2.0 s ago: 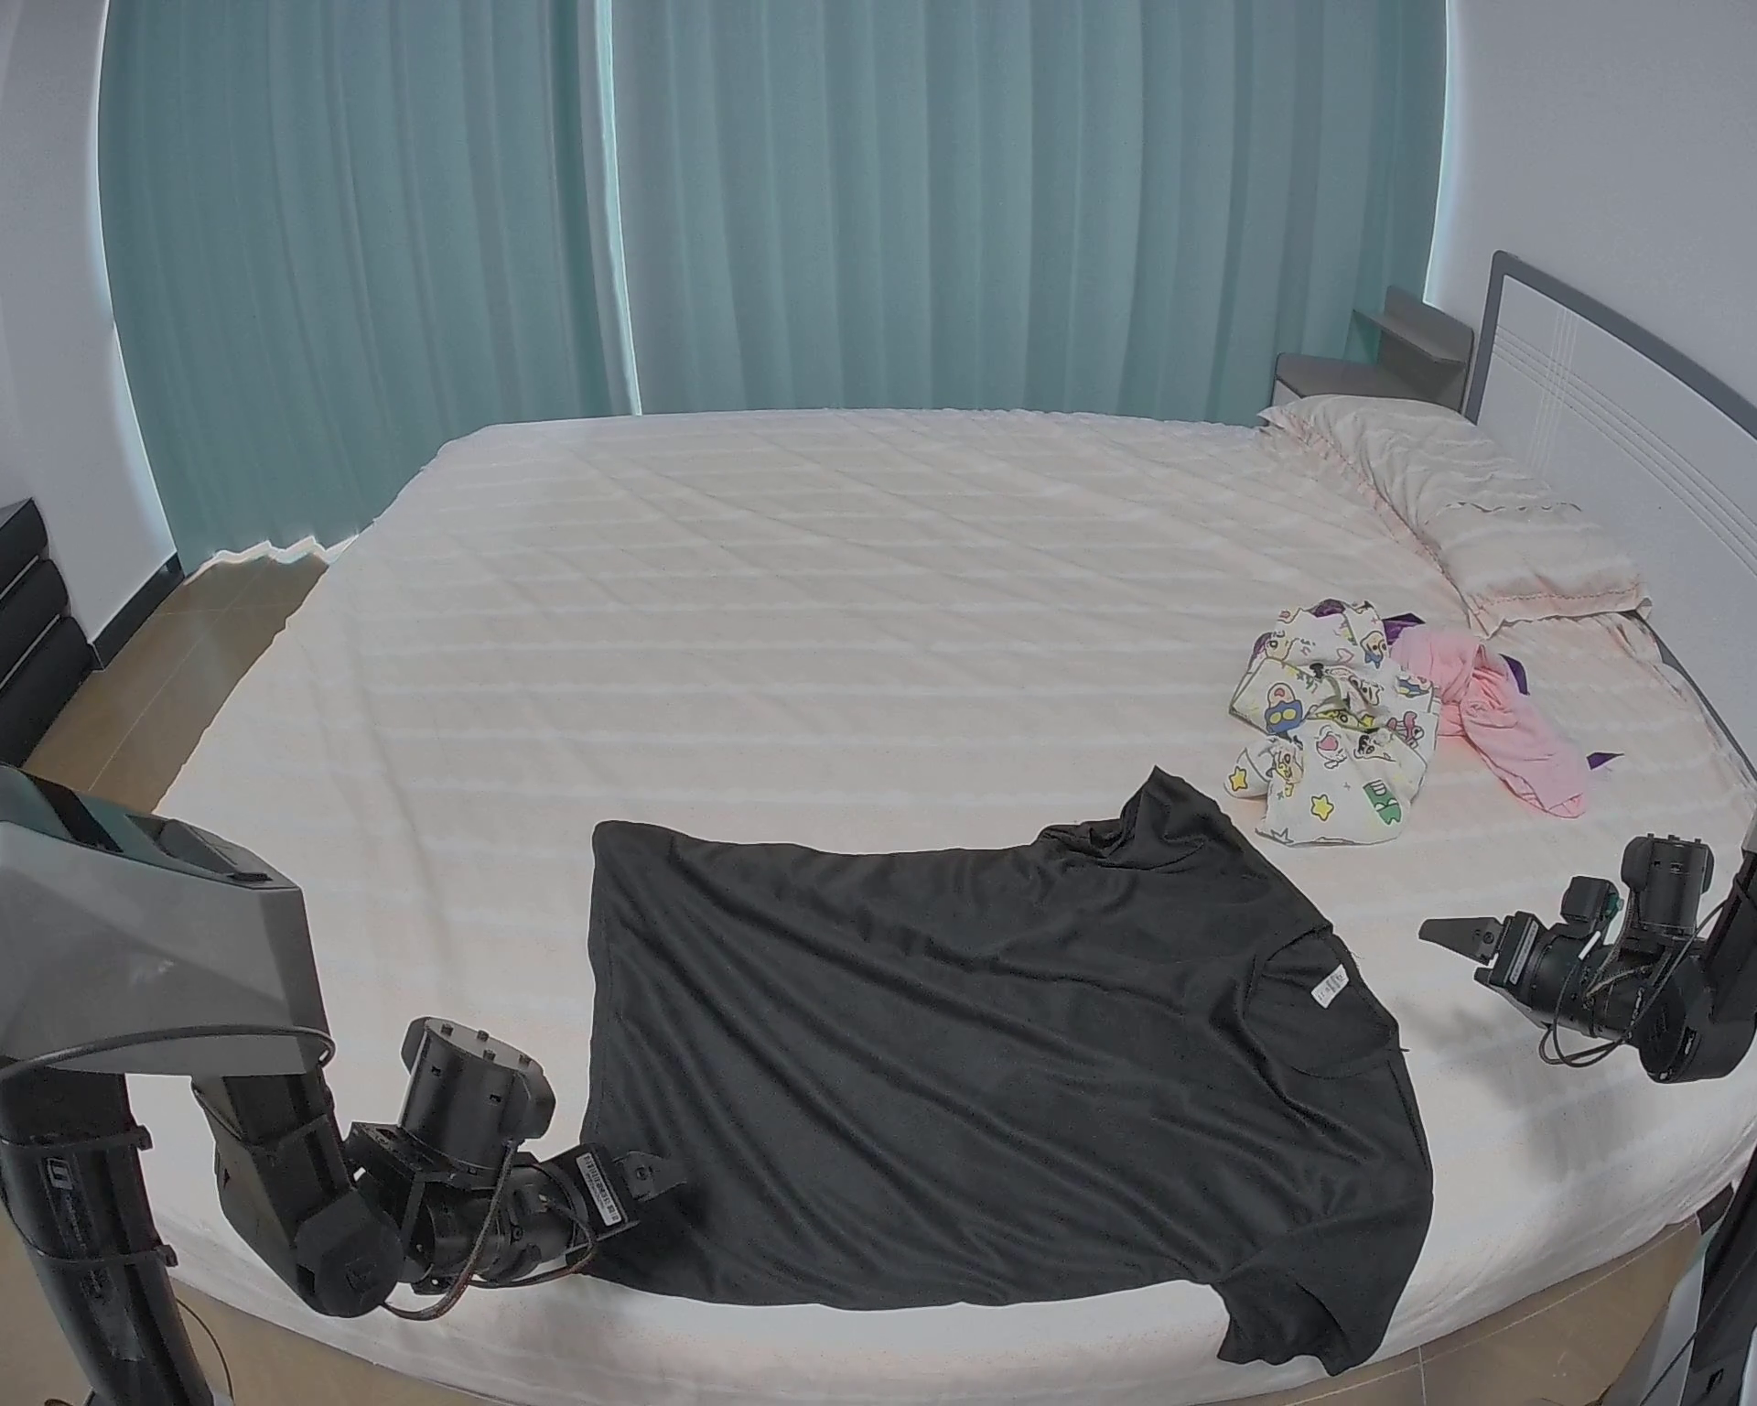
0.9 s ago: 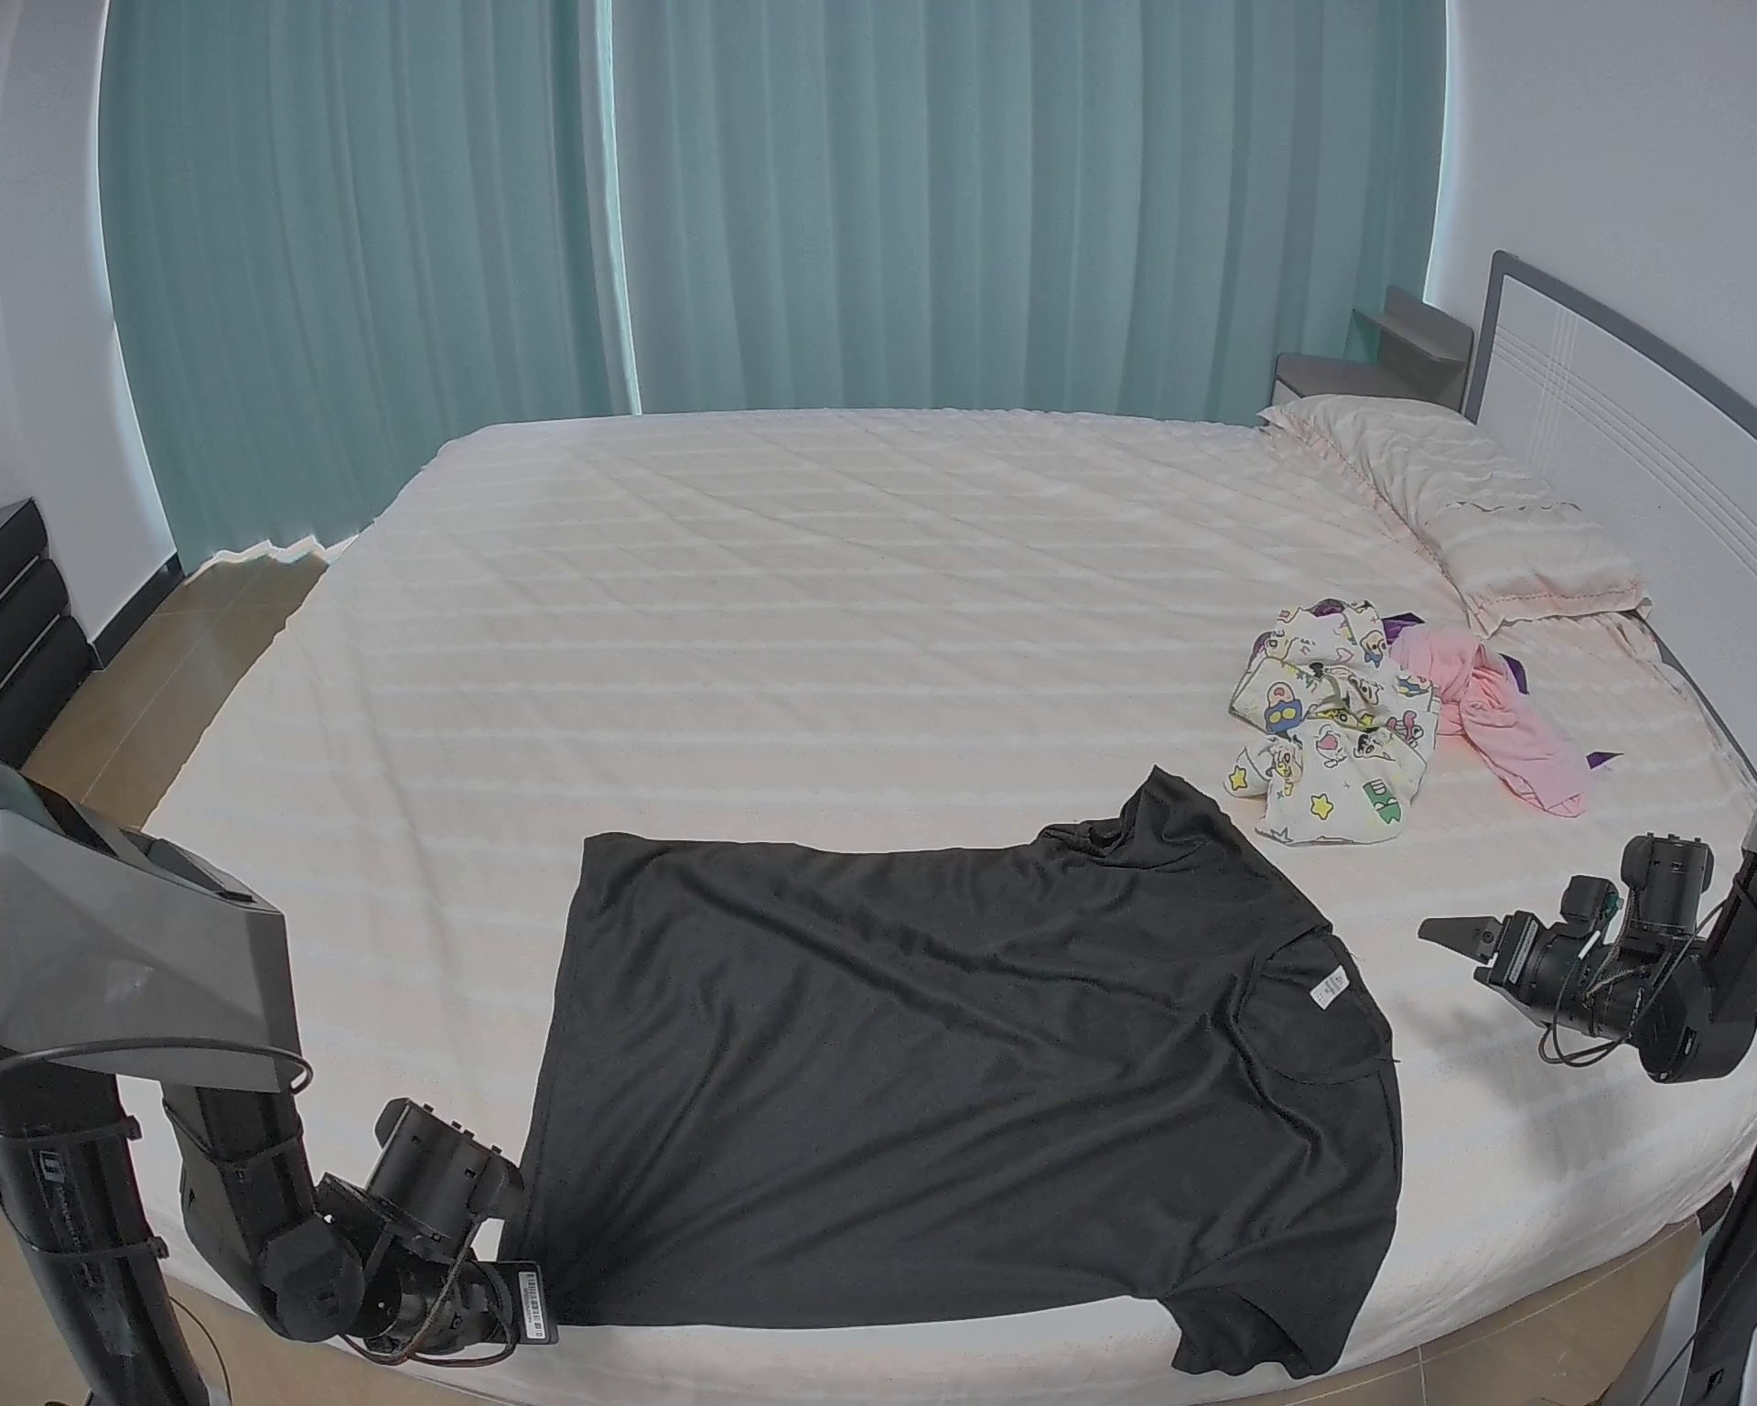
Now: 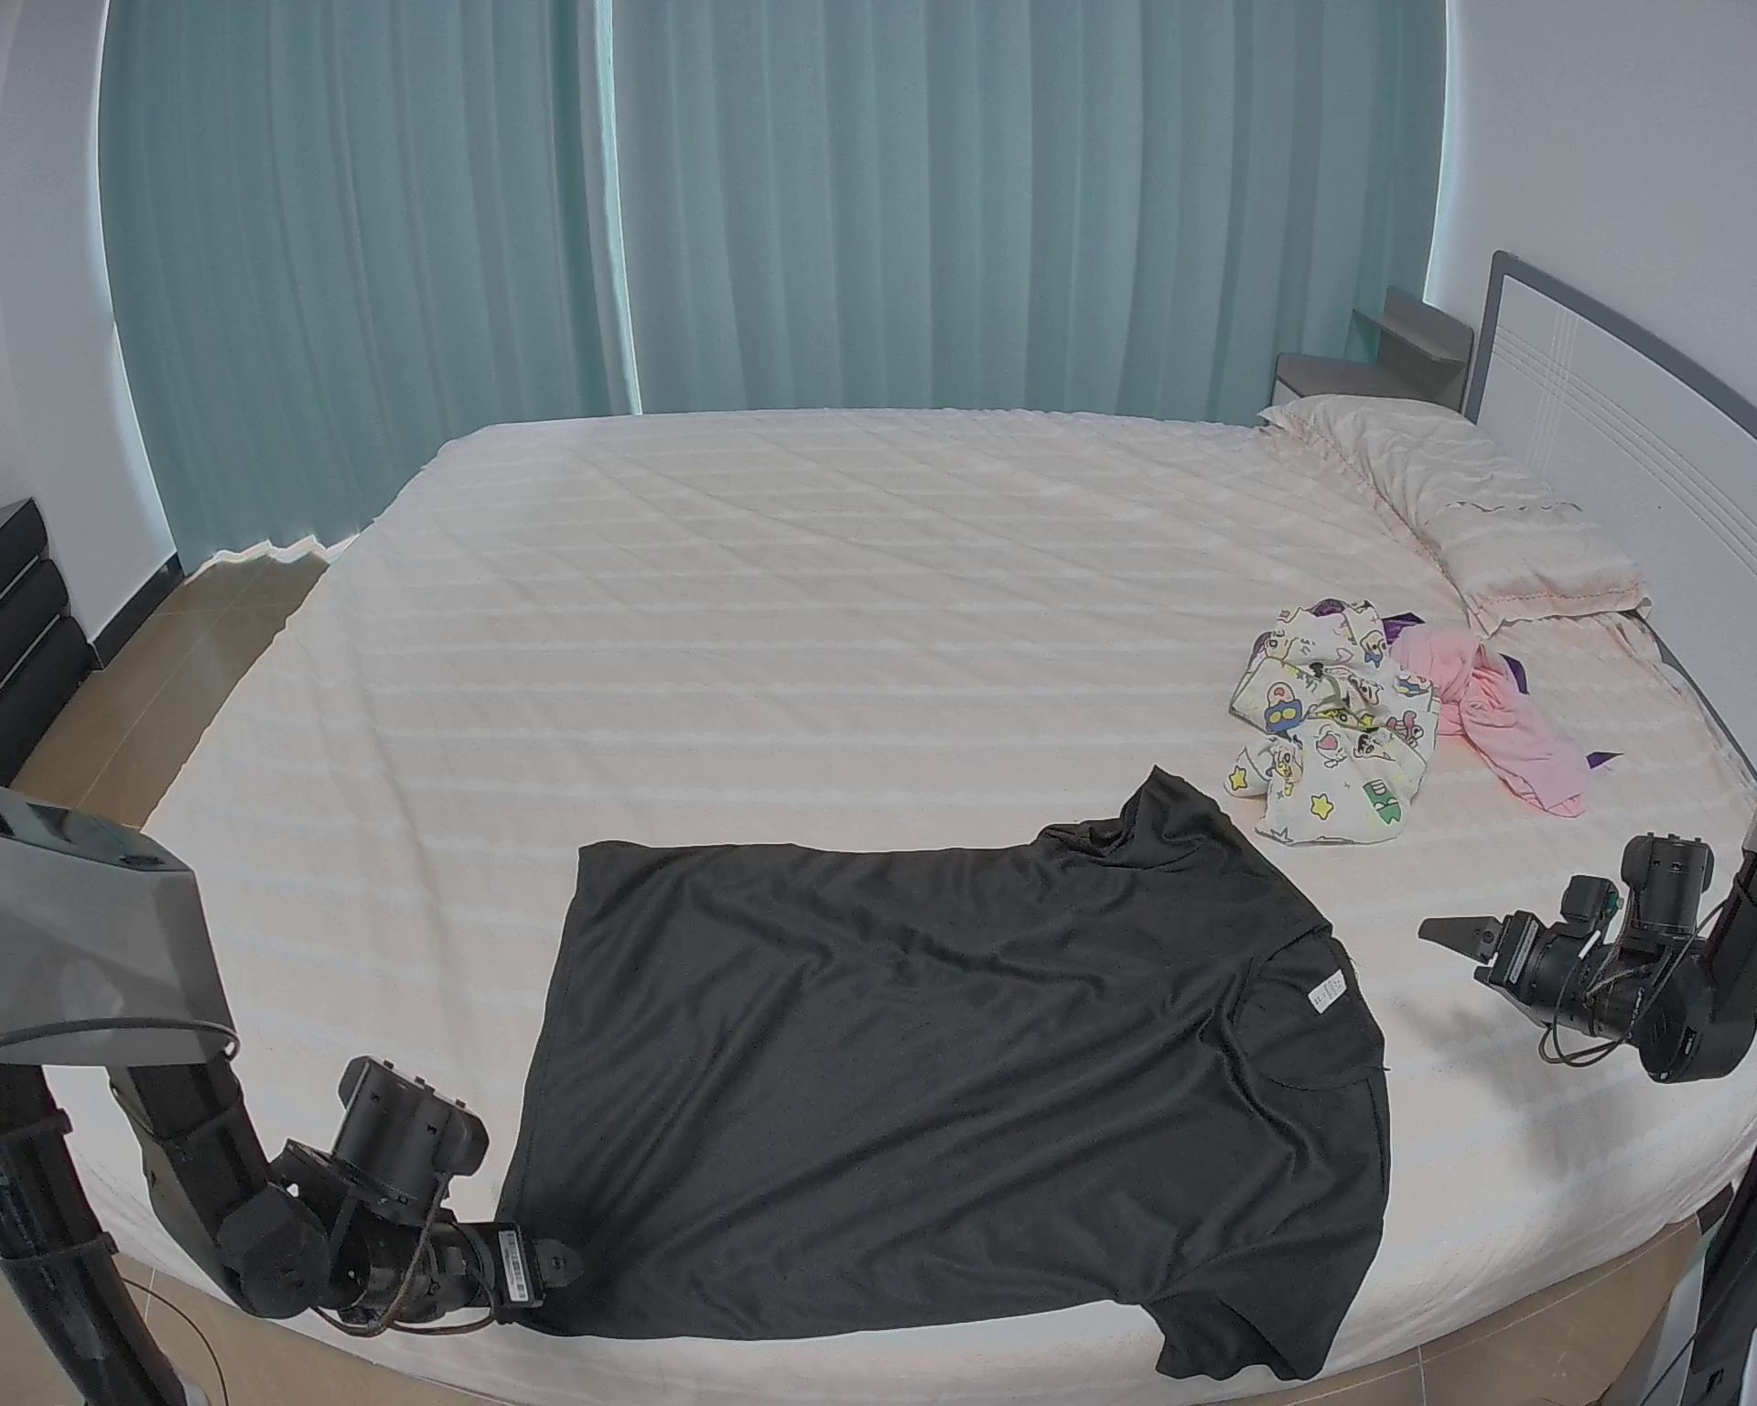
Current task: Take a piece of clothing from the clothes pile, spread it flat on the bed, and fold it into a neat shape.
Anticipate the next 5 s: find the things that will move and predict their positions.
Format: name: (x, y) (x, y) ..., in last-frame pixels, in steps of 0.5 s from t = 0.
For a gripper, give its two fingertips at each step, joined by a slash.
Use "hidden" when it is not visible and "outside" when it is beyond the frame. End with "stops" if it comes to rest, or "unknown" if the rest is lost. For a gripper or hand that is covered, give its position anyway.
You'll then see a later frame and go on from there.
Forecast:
black T-shirt: (975, 1082) (972, 1087) (983, 1162) (977, 1170) (950, 1173) stops
robot's left gripper: (442, 1268)/(572, 1265) (479, 1167)/(592, 1118) (484, 1161)/(594, 1109) (489, 1166)/(598, 1112) (499, 1170)/(604, 1108) (544, 1136)/(620, 1038) (547, 1155)/(618, 1056) (546, 1179)/(619, 1082) stops
robot's right gripper: (1427, 926)/(1480, 971) (1421, 925)/(1475, 968) (1408, 934)/(1462, 974) (1389, 942)/(1445, 981) (1291, 886)/(1342, 964) (1133, 790)/(1201, 878) (1034, 865)/(1122, 928) (1052, 884)/(1058, 888) (1051, 783)/(1055, 786) (1023, 743)/(1105, 797) (1113, 758)/(1193, 807)

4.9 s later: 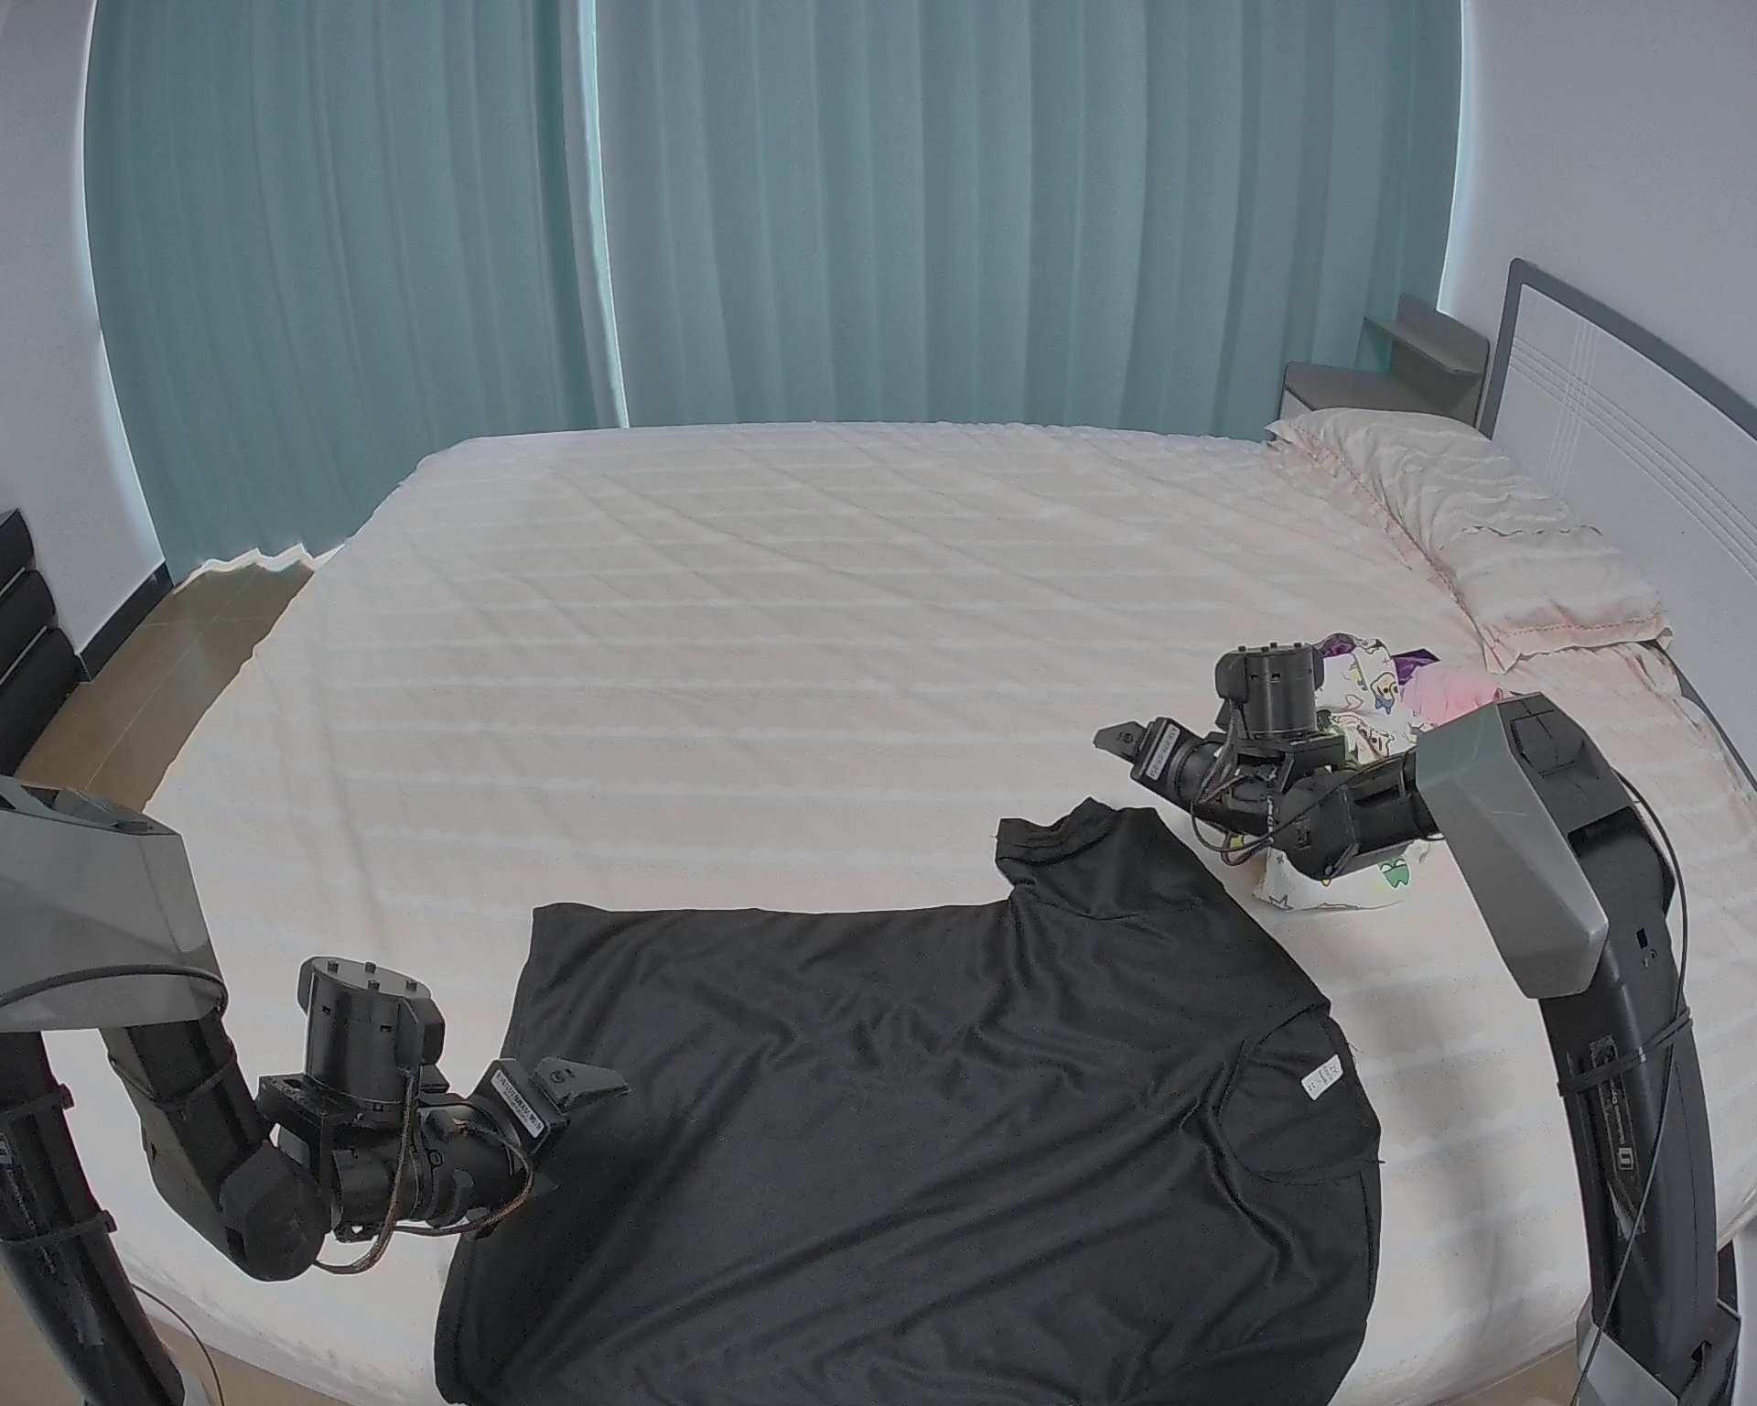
black T-shirt: (950, 1164) (950, 1164) (953, 1164) (953, 1164) (953, 1164) (954, 1162) (955, 1159) (955, 1159) (954, 1136) stops
robot's left gripper: (549, 1179)/(620, 1085) (550, 1181)/(621, 1087) (550, 1181)/(621, 1087) (549, 1171)/(617, 1074) (523, 1105)/(581, 999) (472, 998)/(541, 904) (510, 916)/(588, 839) (544, 934)/(610, 882) (544, 875)/(549, 871) (527, 844)/(531, 840) (502, 880)/(569, 817)
robot's right gripper: (1108, 739)/(1189, 789) (1144, 818)/(1166, 829) (1195, 857)/(1204, 862) (1150, 786)/(1228, 832) (1145, 820)/(1166, 832) (1186, 781)/(1190, 784) (1196, 807)/(1201, 810) (1190, 803)/(1195, 806) (1193, 765)/(1197, 768) (1195, 750)/(1199, 753) (1158, 744)/(1226, 798)

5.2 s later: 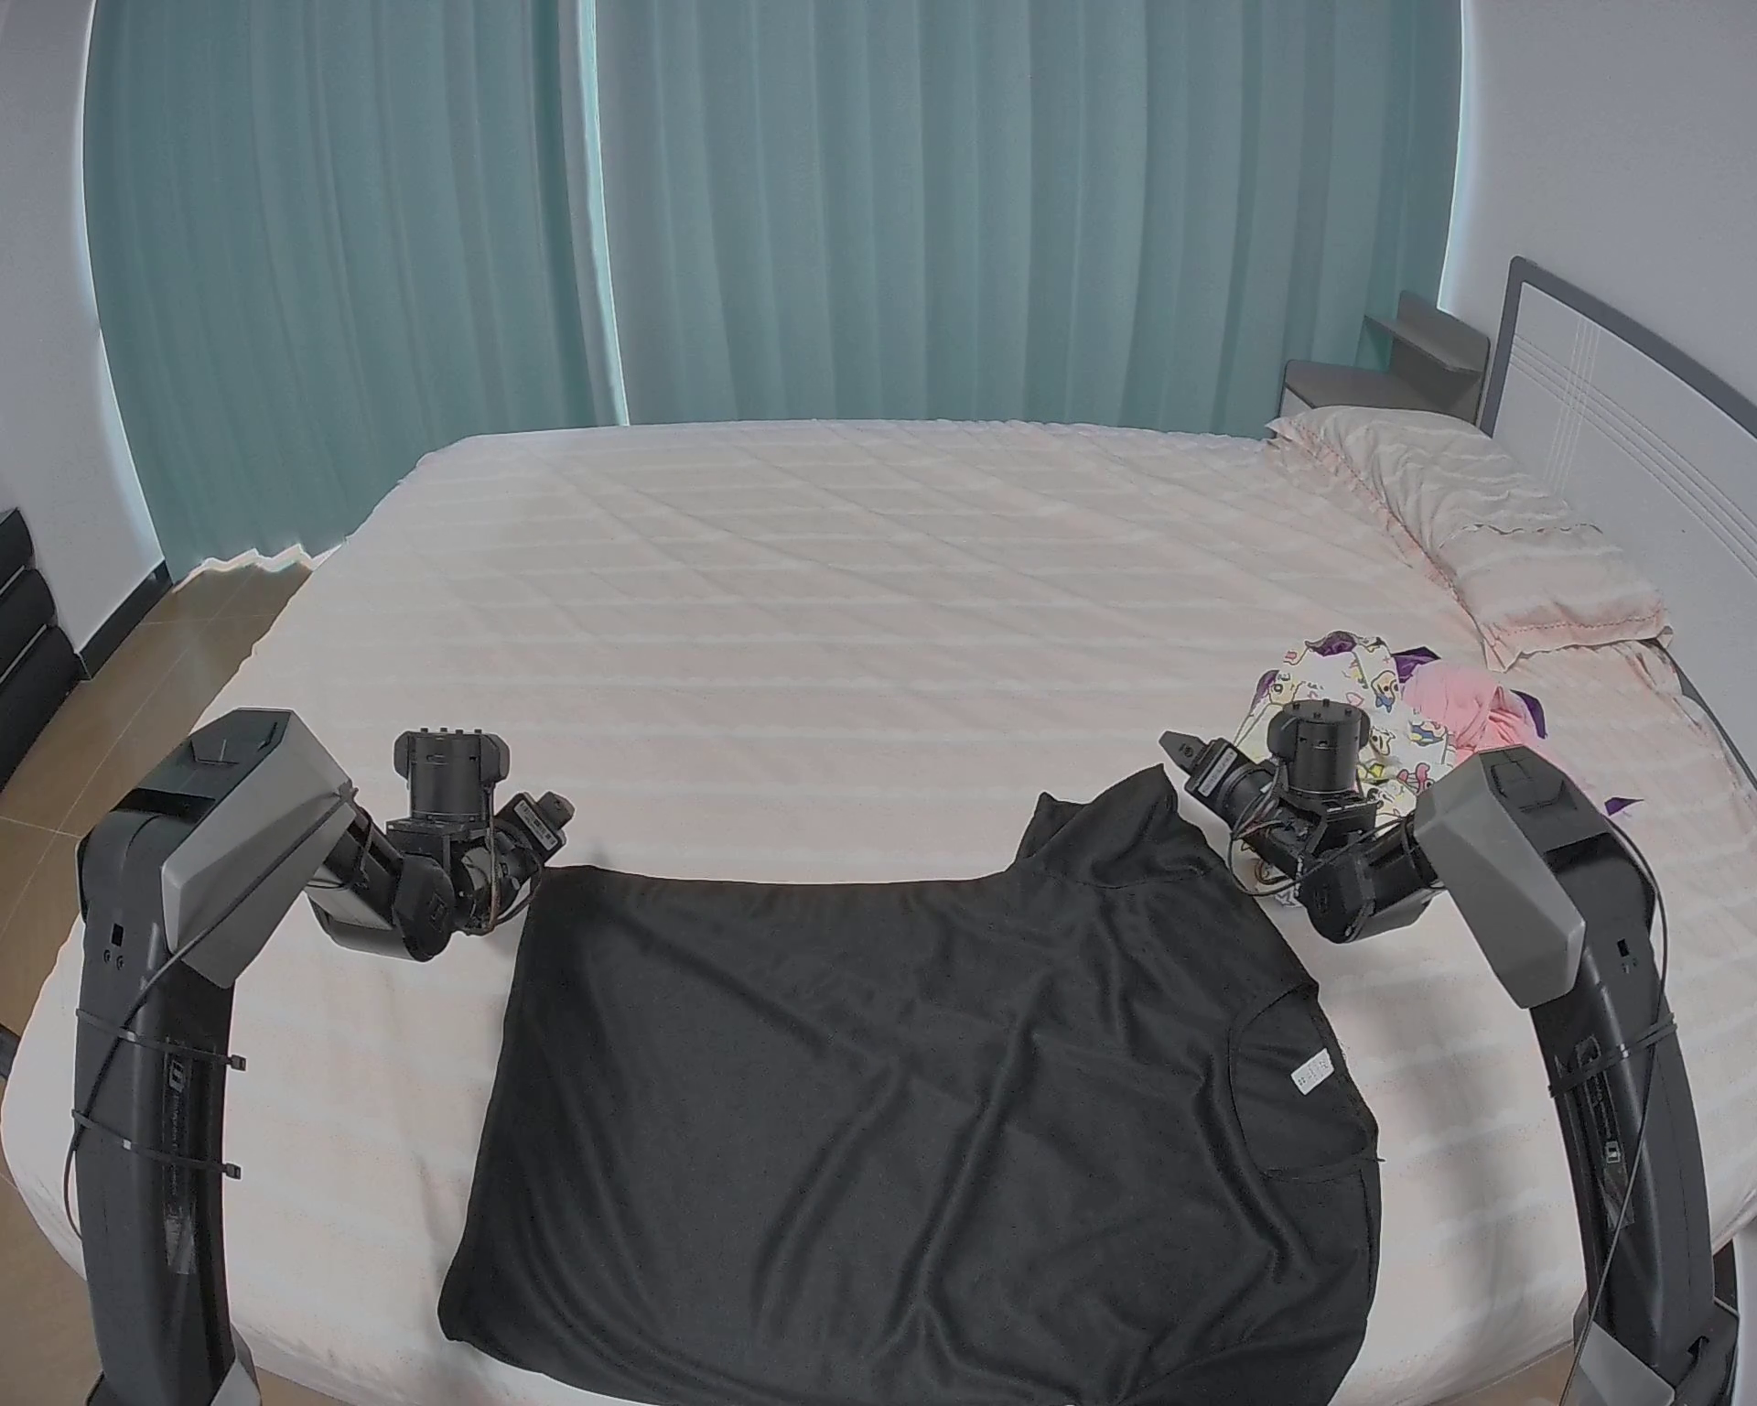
black T-shirt: (942, 1134) (942, 1134) (946, 1062) (947, 1006) (947, 987) (948, 986) (949, 986) (950, 986) (946, 987) stops
robot's left gripper: (488, 883)/(562, 813) (460, 951)/(535, 866) (462, 1121)/(541, 1032) (470, 1188)/(548, 1106) (466, 1188)/(540, 1106) (467, 1193)/(542, 1112) (463, 1203)/(541, 1126) (471, 1175)/(556, 1105) (495, 1178)/(501, 1175) (468, 1205)/(474, 1202) (472, 1201)/(478, 1199)
robot's right gripper: (1173, 739)/(1241, 795) (1211, 815)/(1283, 879) (1272, 971)/(1342, 1036) (1308, 1081)/(1378, 1134) (1287, 1092)/(1334, 1126) (1325, 1151)/(1329, 1154) (1312, 1139)/(1370, 1170) (1306, 1112)/(1381, 1156) (1309, 1106)/(1383, 1150) (1311, 1111)/(1385, 1153) (1280, 1143)/(1353, 1174)

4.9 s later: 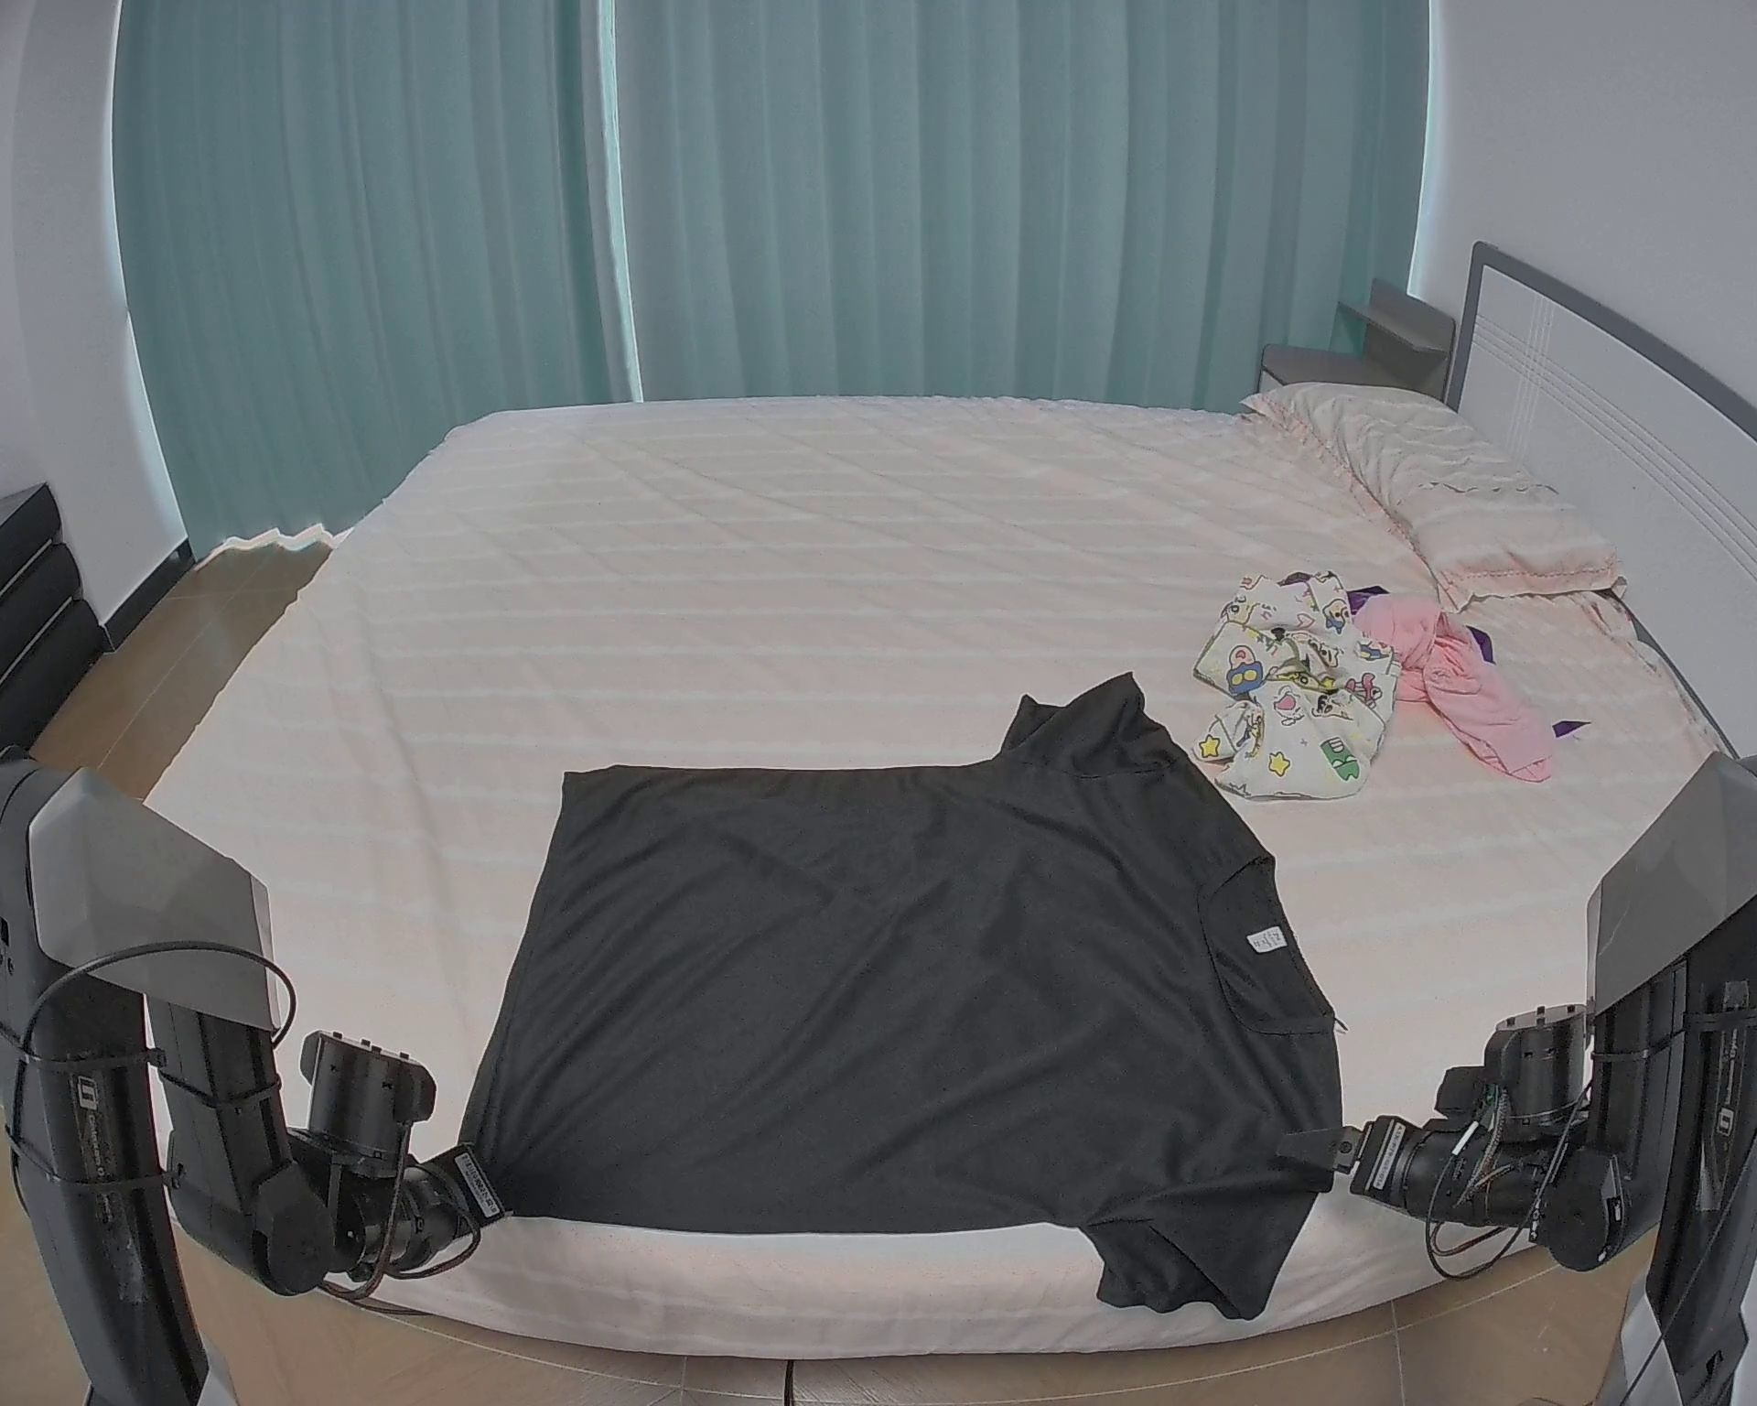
robot's right gripper: (1286, 1144)/(1363, 1178) (1310, 1085)/(1314, 1087) (1284, 994)/(1292, 998) (1309, 994)/(1373, 1036) (1251, 1143)/(1323, 1190) (1202, 1193)/(1288, 1228) (1192, 1201)/(1278, 1231) (1259, 1214)/(1264, 1216) (1311, 1257)/(1317, 1258) (1337, 1288)/(1342, 1288) (1345, 1318)/(1351, 1317)

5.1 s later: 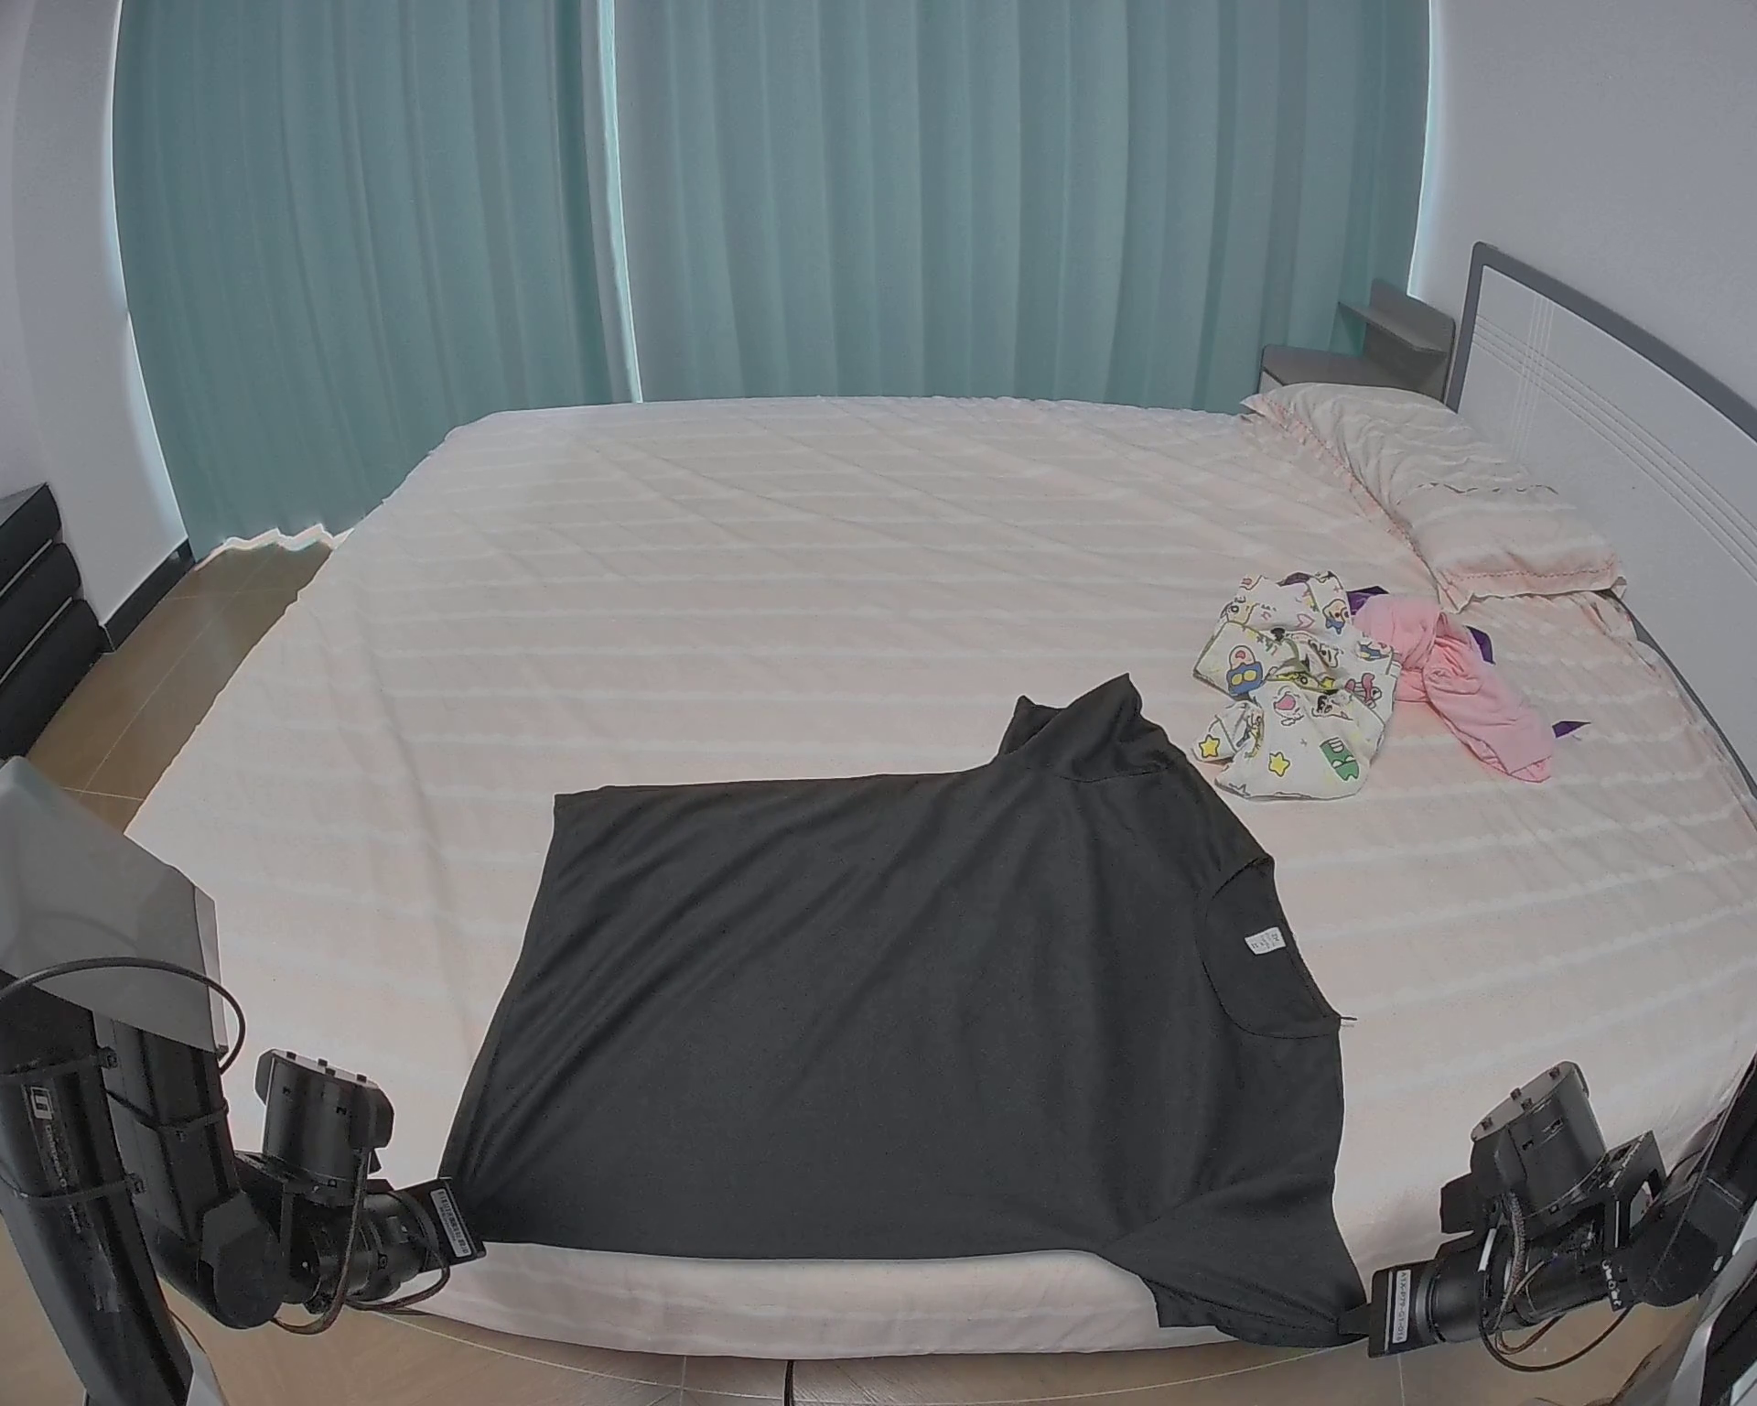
black T-shirt: (936, 1013) (936, 1038) (936, 1052) (934, 1031) (935, 1004) (934, 987) (933, 980) stops
robot's left gripper: (447, 1226)/(453, 1224) (447, 1267)/(454, 1266) (453, 1287)/(460, 1286) (448, 1190)/(455, 1188) (434, 1142)/(441, 1140) (439, 1094)/(445, 1091) (464, 1042)/(471, 1038) (486, 1011)/(492, 1007) (507, 999)/(514, 995) (473, 1018)/(564, 949) (453, 1062)/(542, 988)
robot's right gripper: (1345, 1318)/(1351, 1317) (1365, 1340)/(1372, 1338) (1382, 1340)/(1388, 1338) (1375, 1189)/(1381, 1189) (1392, 1027)/(1398, 1028) (1376, 951)/(1382, 953) (1353, 900)/(1359, 903) (1339, 897)/(1345, 899) (1319, 879)/(1325, 882) (1315, 889)/(1320, 891) (1323, 927)/(1329, 930)

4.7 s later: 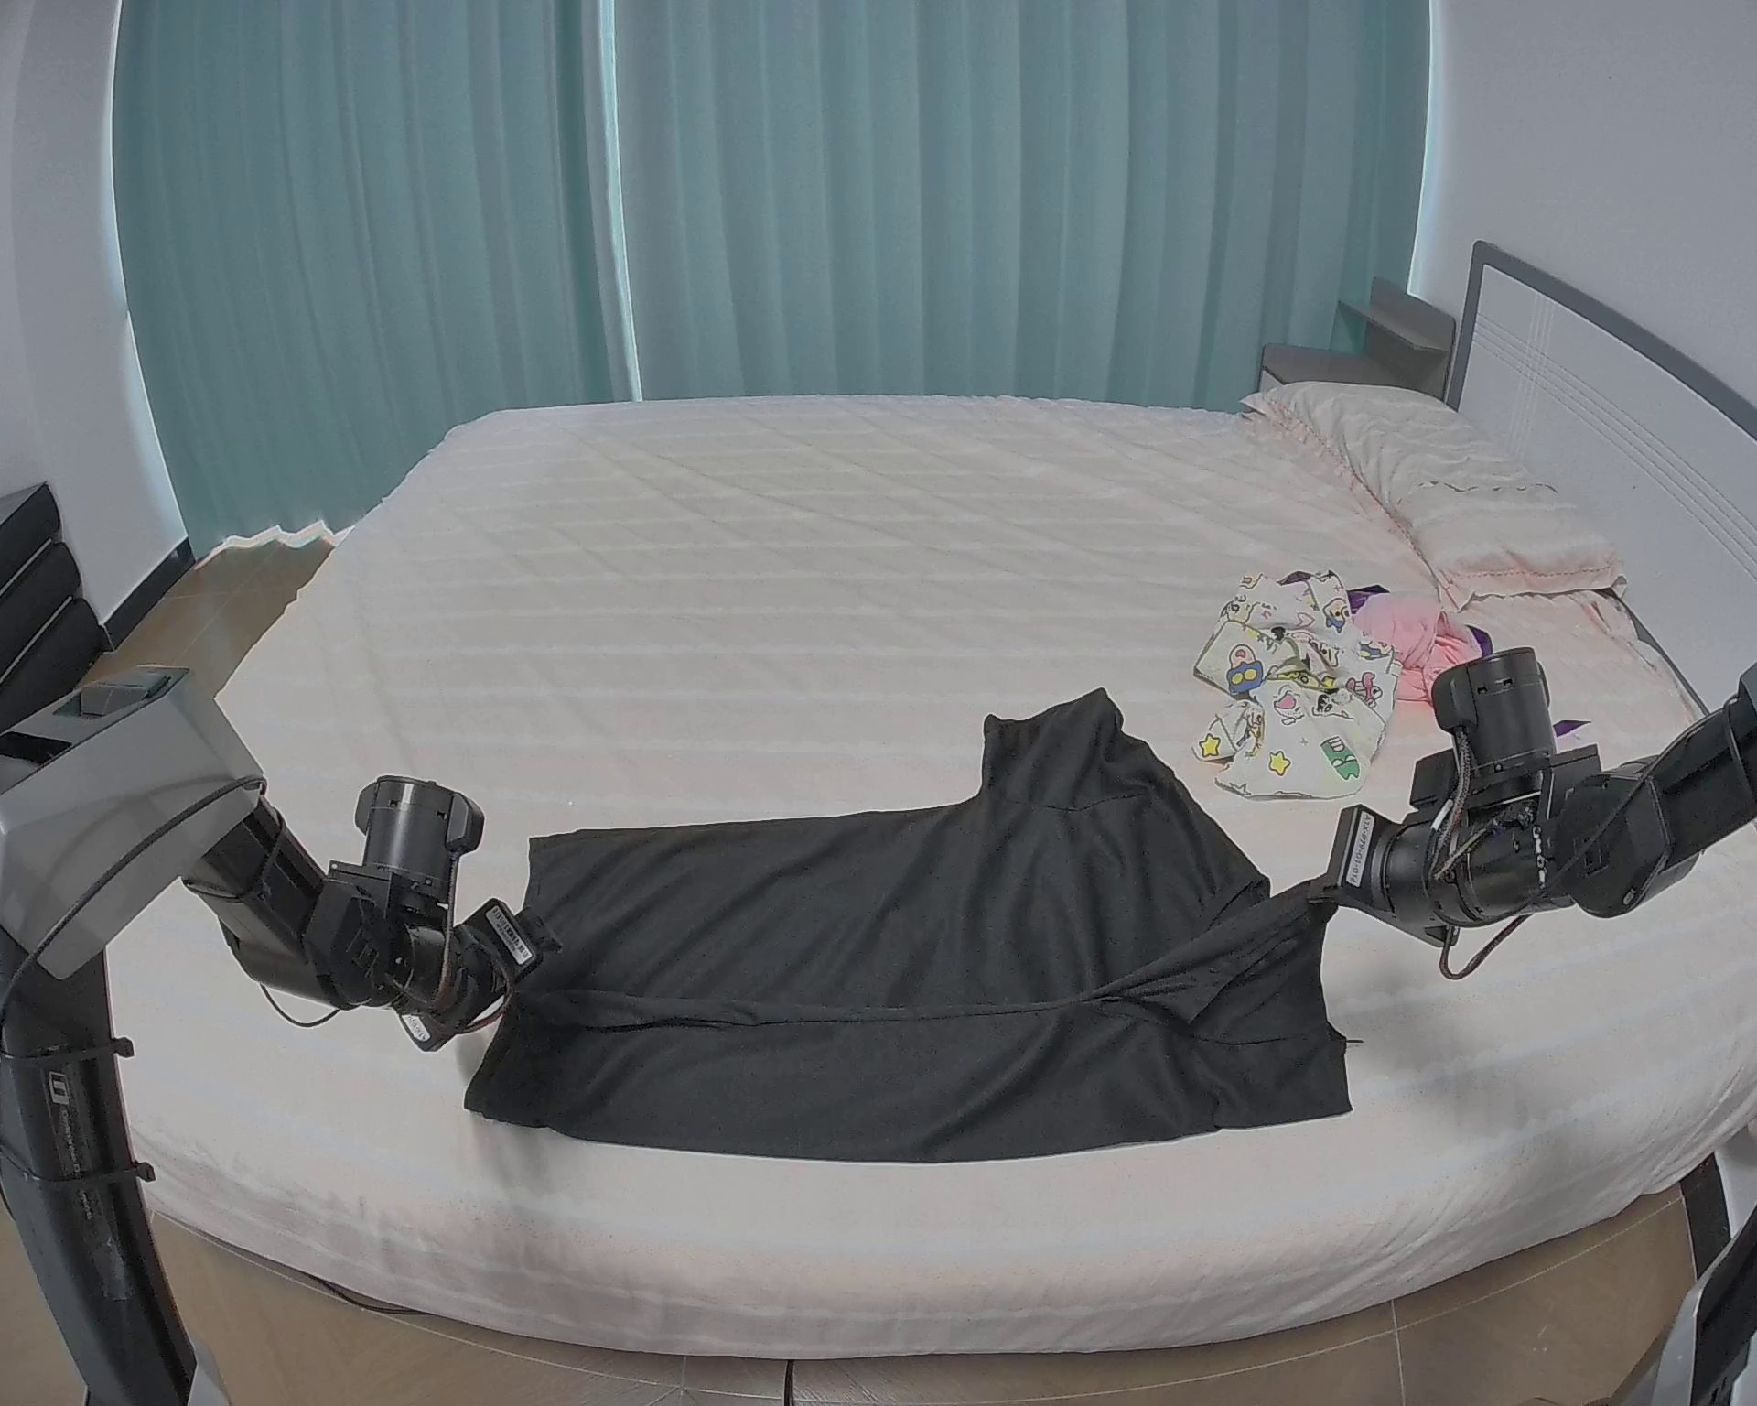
black T-shirt: (931, 972) (928, 975) (928, 975) (928, 975) (930, 1022) (931, 1054) stops
robot's left gripper: (462, 1022)/(551, 949) (453, 1076)/(541, 999) (457, 1091)/(539, 1009) (449, 1078)/(523, 987) (446, 1073)/(518, 980) (447, 1102)/(538, 1044) (505, 1139)/(599, 1080) (524, 1094)/(612, 1022) (505, 1023)/(576, 941) (466, 1058)/(546, 998) (456, 1146)/(545, 1117)
robot's right gripper: (1314, 890)/(1320, 893) (1317, 967)/(1345, 976) (1287, 1020)/(1393, 1051) (1286, 1023)/(1374, 1072) (1282, 1050)/(1371, 1096) (1279, 1060)/(1370, 1103) (1273, 1068)/(1365, 1110) (1272, 1068)/(1363, 1110) (1272, 1070)/(1363, 1112) (1271, 1073)/(1363, 1115) (1266, 1084)/(1359, 1123)

